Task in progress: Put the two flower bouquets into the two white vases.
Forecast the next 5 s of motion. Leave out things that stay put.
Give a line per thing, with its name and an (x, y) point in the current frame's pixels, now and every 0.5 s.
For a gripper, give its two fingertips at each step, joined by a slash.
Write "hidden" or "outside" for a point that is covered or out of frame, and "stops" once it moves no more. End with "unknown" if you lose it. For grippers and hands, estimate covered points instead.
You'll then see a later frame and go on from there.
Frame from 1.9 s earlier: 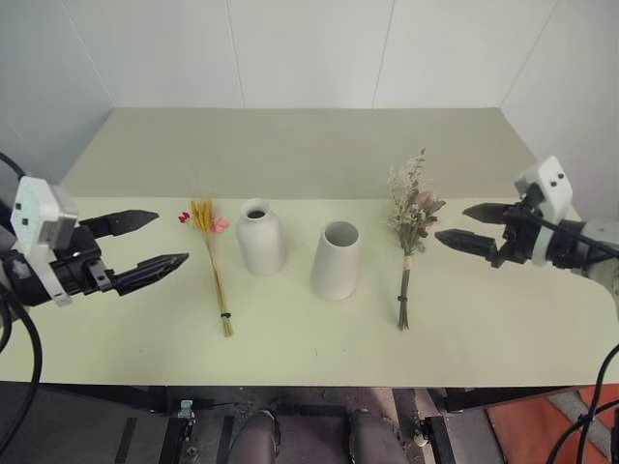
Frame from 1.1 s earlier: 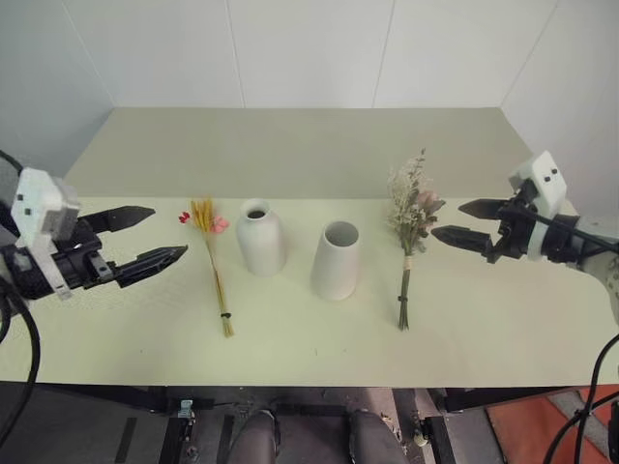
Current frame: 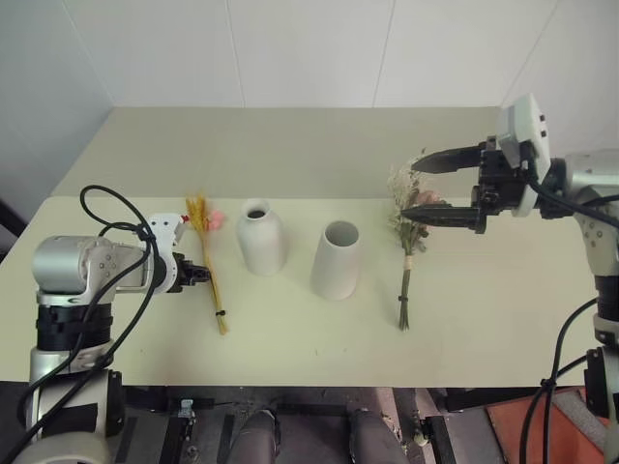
yellow wheat bouquet with pink flowers: (207, 255) (182, 244) (193, 228) (197, 224) (197, 224) (197, 224) (189, 192) (171, 115) (166, 46) (205, 44) (232, 62)
left gripper: (207, 276)/(211, 274) (183, 266)/(186, 264) (164, 221)/(160, 190) (165, 228)/(169, 205) (176, 223)/(183, 216) (193, 234)/(197, 231) (192, 215)/(195, 214) (183, 154)/(186, 155) (183, 90)/(187, 92) (222, 84)/(225, 86) (246, 100)/(250, 102)
right gripper: (411, 167)/(400, 213) (409, 173)/(400, 218) (409, 176)/(400, 220) (412, 176)/(401, 220) (410, 175)/(399, 219) (406, 171)/(397, 216) (404, 175)/(396, 218) (405, 179)/(396, 222) (408, 182)/(397, 226) (413, 183)/(401, 226) (419, 183)/(406, 227)

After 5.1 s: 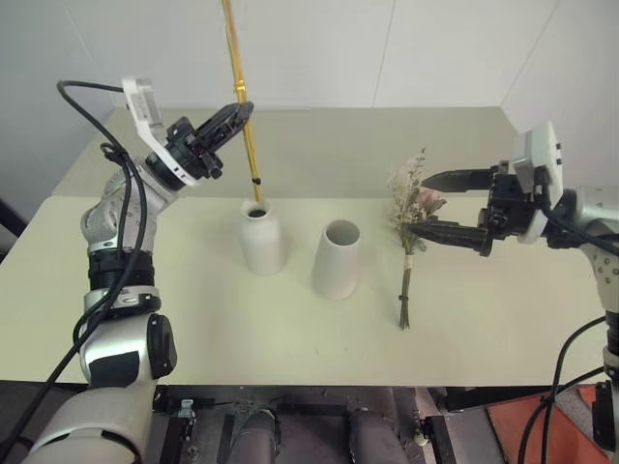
yellow wheat bouquet with pink flowers: (237, 66) (258, 103) (261, 126) (259, 126) (257, 126) (255, 126) stops
pink rose bouquet with greenery: (410, 230) (410, 230) (410, 230) (410, 230) (410, 230) (404, 172) (397, 100) (368, 72) (338, 95) (357, 145) (374, 164)
left gripper: (250, 103)/(253, 105) (245, 147)/(254, 159) (207, 187)/(221, 218) (190, 205)/(190, 268) (196, 214)/(194, 278) (194, 209)/(196, 268) (194, 208)/(199, 262) (197, 206)/(201, 258) (199, 209)/(203, 260) (194, 208)/(200, 259) (174, 210)/(185, 261)
right gripper: (421, 183)/(407, 227) (422, 184)/(408, 227) (424, 185)/(410, 227) (428, 205)/(411, 233) (400, 254)/(394, 258) (389, 204)/(380, 207) (379, 139)/(372, 142) (350, 120)/(344, 123) (324, 149)/(318, 153) (353, 209)/(337, 232) (392, 234)/(385, 275)

